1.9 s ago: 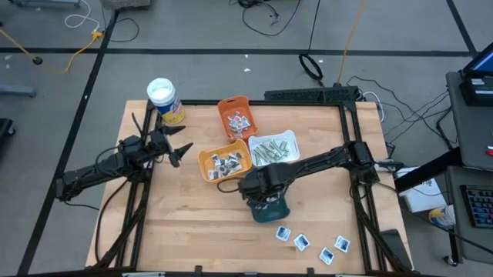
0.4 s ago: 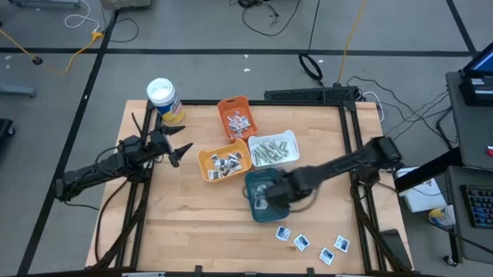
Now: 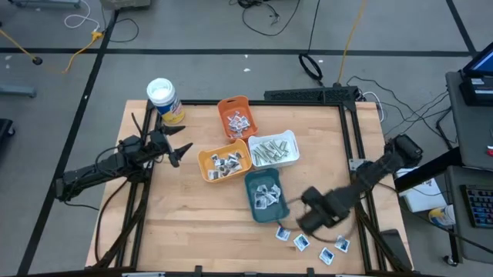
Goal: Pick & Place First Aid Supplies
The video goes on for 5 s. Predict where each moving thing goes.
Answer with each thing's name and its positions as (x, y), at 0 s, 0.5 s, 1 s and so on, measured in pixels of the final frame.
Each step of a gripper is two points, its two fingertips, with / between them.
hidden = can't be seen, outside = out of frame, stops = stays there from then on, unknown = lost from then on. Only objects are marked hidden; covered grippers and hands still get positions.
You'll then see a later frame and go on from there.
small blue and white packet: (342, 244) hidden hidden hidden hidden hidden hidden hidden (332, 242) (330, 222) hidden
robot's right gripper: (310, 216)/(322, 206) (331, 241)/(340, 229) (338, 249)/(344, 237) (343, 247)/(343, 246) (344, 243)/(344, 243) (341, 247)/(343, 243) (334, 252)/(338, 245) (337, 247)/(337, 247) (338, 232)/(338, 232) (331, 214)/(331, 214) (291, 195)/(291, 195)

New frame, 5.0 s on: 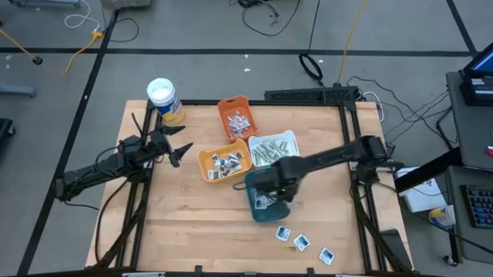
robot's right gripper: (289, 194)/(289, 194) (271, 185)/(271, 185) (265, 188)/(265, 188) (262, 193)/(270, 184) (275, 189)/(287, 184) (296, 204)/(309, 200) (313, 239)/(325, 233) (319, 260)/(330, 252) (322, 259)/(328, 254) (326, 247)/(326, 246) (330, 219)/(330, 218)

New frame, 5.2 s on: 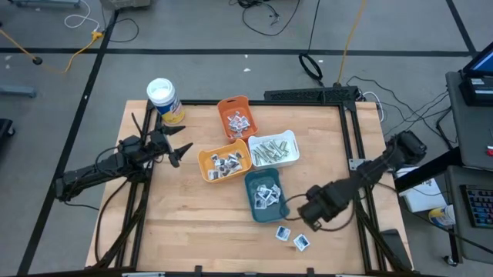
robot's right gripper: (326, 213)/(326, 213) (291, 196)/(291, 196) (263, 184)/(263, 184) (258, 182)/(258, 181) (255, 188)/(261, 177) (278, 202)/(283, 188) (304, 223)/(308, 209) (302, 238)/(310, 225) (298, 253)/(305, 241) (301, 242)/(302, 240) (316, 226)/(316, 225)

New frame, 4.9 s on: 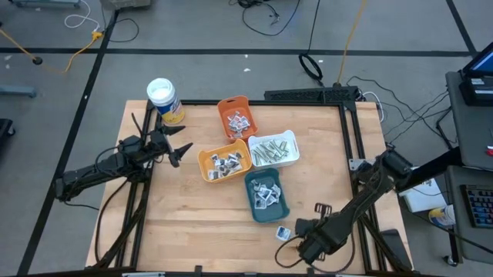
robot's right gripper: (314, 230)/(314, 230) (307, 209)/(307, 209) (278, 191)/(278, 191) (260, 190)/(260, 190) (260, 194)/(262, 187) (266, 198)/(272, 187) (280, 210)/(289, 203) (290, 233)/(298, 223) (287, 235)/(294, 224) (283, 244)/(289, 233) (280, 241)/(285, 230)

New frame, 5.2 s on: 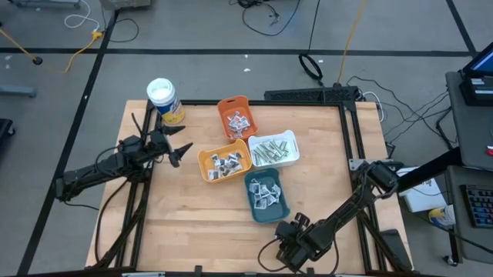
small blue and white packet: hidden (281, 235) (281, 235) (280, 235) (279, 235) (278, 235) (278, 236) (278, 236) (277, 235) (273, 227) (268, 219)
robot's right gripper: (279, 239)/(283, 231) (280, 237)/(280, 236) (282, 239)/(282, 238) (279, 241)/(285, 235) (280, 236)/(286, 231) (276, 240)/(282, 236) (275, 240)/(282, 237) (282, 237)/(284, 236) (284, 236)/(284, 236) (284, 237)/(284, 237) (276, 222)/(276, 222)

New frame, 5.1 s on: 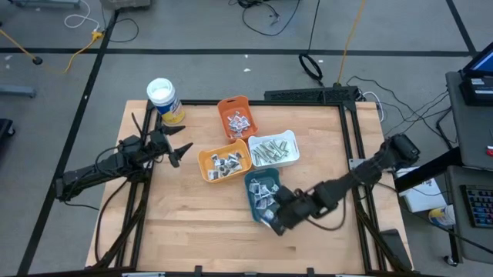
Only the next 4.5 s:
small blue and white packet: (267, 217) (264, 205) (261, 194) stops
robot's right gripper: (273, 215)/(273, 215) (266, 188)/(266, 188) (265, 187)/(265, 187) (259, 187)/(266, 179) (276, 151)/(282, 130) (307, 129)/(320, 113) (310, 133)/(322, 121) (318, 126)/(331, 115) (318, 127)/(331, 116) (314, 132)/(327, 121)

